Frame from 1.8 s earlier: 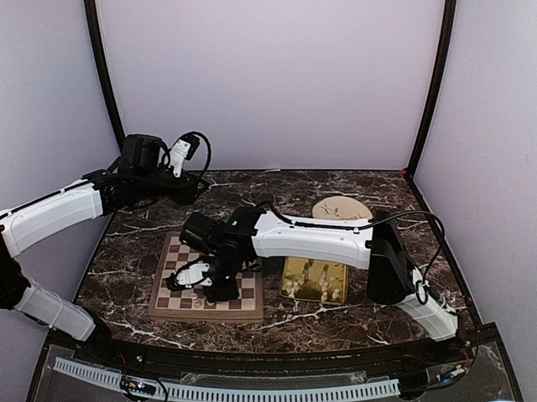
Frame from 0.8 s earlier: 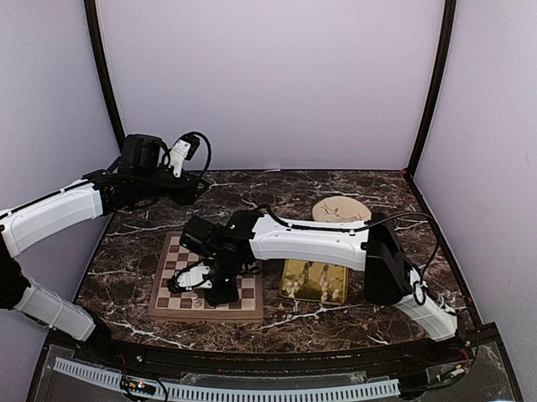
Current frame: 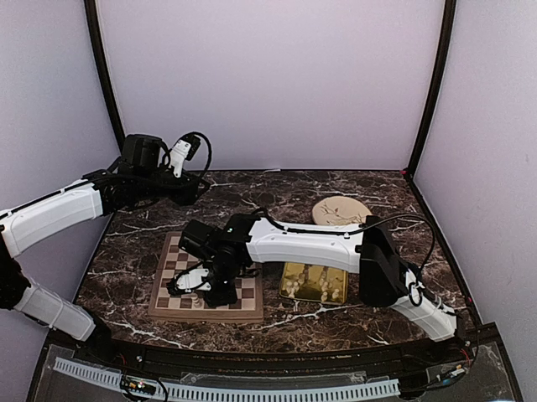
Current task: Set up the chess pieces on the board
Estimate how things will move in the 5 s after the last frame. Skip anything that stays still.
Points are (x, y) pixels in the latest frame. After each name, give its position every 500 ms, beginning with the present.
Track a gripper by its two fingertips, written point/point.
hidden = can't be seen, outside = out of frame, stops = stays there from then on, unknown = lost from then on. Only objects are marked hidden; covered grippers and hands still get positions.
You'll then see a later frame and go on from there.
robot's left gripper: (194, 178)/(209, 186) (194, 179)/(209, 186) (194, 179)/(209, 186) (196, 181)/(211, 189) (199, 186)/(213, 193) (200, 187)/(214, 194) stops
robot's right gripper: (211, 306)/(211, 300) (211, 306)/(210, 301) (212, 311)/(210, 297) (235, 310)/(233, 294) (292, 292)/(291, 278) (336, 279)/(337, 271) (344, 289)/(345, 278) (338, 294)/(338, 284) (336, 297)/(336, 291) (335, 295)/(335, 293) (327, 280)/(327, 277)

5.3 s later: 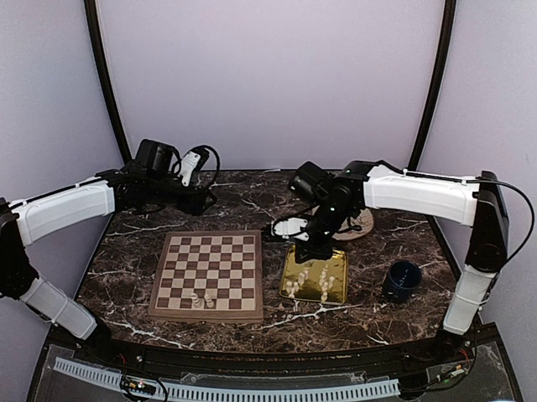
robot's left gripper: (197, 191)/(216, 200) (153, 204)/(183, 215) (147, 209)/(178, 221) (149, 211)/(180, 224) (150, 211)/(181, 224) (151, 211)/(181, 224) (157, 172)/(188, 182) (163, 213)/(191, 225) (163, 209)/(191, 222) (162, 208)/(191, 220) (164, 216)/(193, 228)
robot's right gripper: (298, 262)/(298, 259) (258, 269)/(258, 266) (247, 293)/(246, 290) (250, 298)/(249, 295) (248, 297)/(248, 292) (249, 298)/(247, 288) (265, 261)/(264, 242) (321, 264)/(323, 250) (335, 278)/(336, 267) (329, 300)/(327, 290) (326, 301)/(325, 292)

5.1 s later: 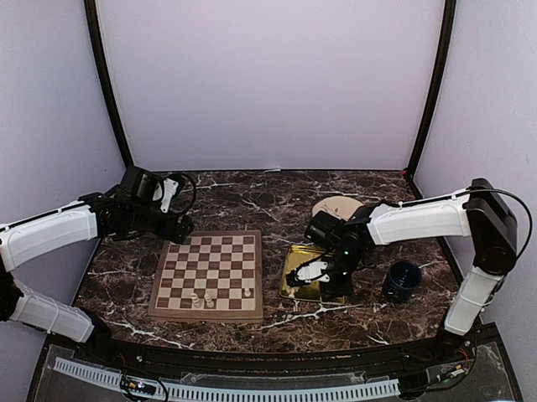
robot's left gripper: (164, 215)/(193, 228) (165, 215)/(193, 228) (169, 216)/(195, 229) (153, 206)/(183, 218) (142, 199)/(173, 209) stops
robot's right gripper: (324, 300)/(324, 293) (321, 298)/(321, 294) (309, 283)/(309, 280) (261, 257)/(261, 254) (238, 279)/(238, 276) (235, 285)/(235, 282) (235, 290)/(235, 287) (235, 293)/(235, 289) stops

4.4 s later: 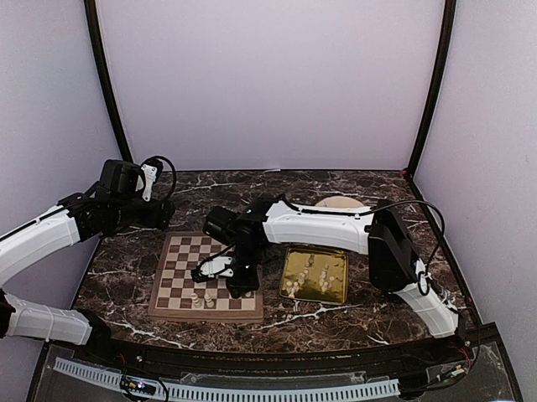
robot's left gripper: (144, 200)/(174, 209) (144, 200)/(173, 209) (145, 200)/(174, 209) (146, 201)/(177, 210) (160, 192)/(189, 200) (174, 187)/(200, 190) (183, 189)/(201, 195) (182, 188)/(199, 194) (182, 189)/(199, 195) (184, 191)/(200, 197) (171, 183)/(189, 187)
robot's right gripper: (235, 298)/(235, 292) (234, 296)/(233, 290) (234, 297)/(233, 285) (253, 265)/(253, 251) (326, 256)/(329, 244) (328, 254)/(331, 245) (313, 252)/(315, 245) (309, 260)/(312, 253) (310, 259)/(311, 256) (300, 240)/(301, 238) (247, 260)/(247, 257)

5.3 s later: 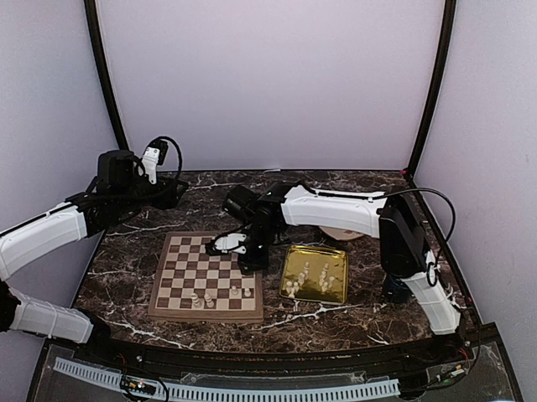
white chess pawn: hidden (243, 271) (243, 271) hidden hidden hidden (220, 287) (222, 291) stops
robot's left gripper: (169, 180)/(187, 185) (202, 197)/(213, 202) (235, 246)/(242, 252) (242, 264)/(249, 272) (241, 266)/(244, 269) (233, 261)/(235, 264) (220, 282)/(222, 285) (223, 285)/(225, 288) (222, 287)/(225, 292) (224, 279)/(230, 287) (239, 211)/(246, 218)
robot's right gripper: (244, 274)/(244, 266) (296, 238)/(299, 225) (349, 219)/(357, 206) (344, 221)/(351, 208) (343, 221)/(350, 209) (343, 223)/(349, 210) (342, 224)/(348, 211) (342, 225)/(348, 212) (342, 227)/(348, 214) (341, 229)/(347, 216) (314, 224)/(317, 214)

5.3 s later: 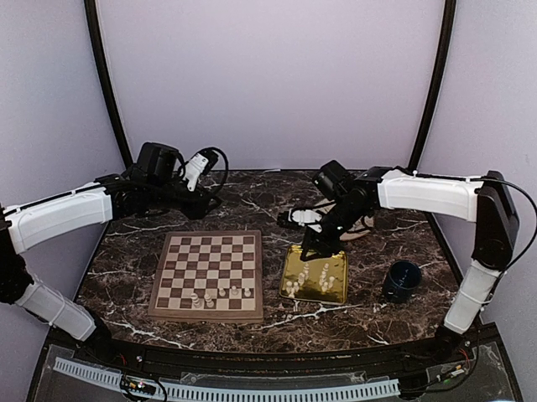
white chess piece: (289, 286) (289, 286) (289, 286) (288, 286) (287, 281) (279, 277) (270, 280) hidden (249, 303) stops
robot's left gripper: (209, 194)/(221, 203) (205, 186)/(219, 195) stops
robot's right gripper: (302, 259)/(304, 248) (291, 283)/(291, 270) (286, 286)/(286, 274) (288, 288)/(288, 282) (284, 278)/(284, 275) (284, 276)/(285, 273) (257, 284)/(257, 280) (248, 299)/(248, 294) (247, 302)/(246, 298) stops

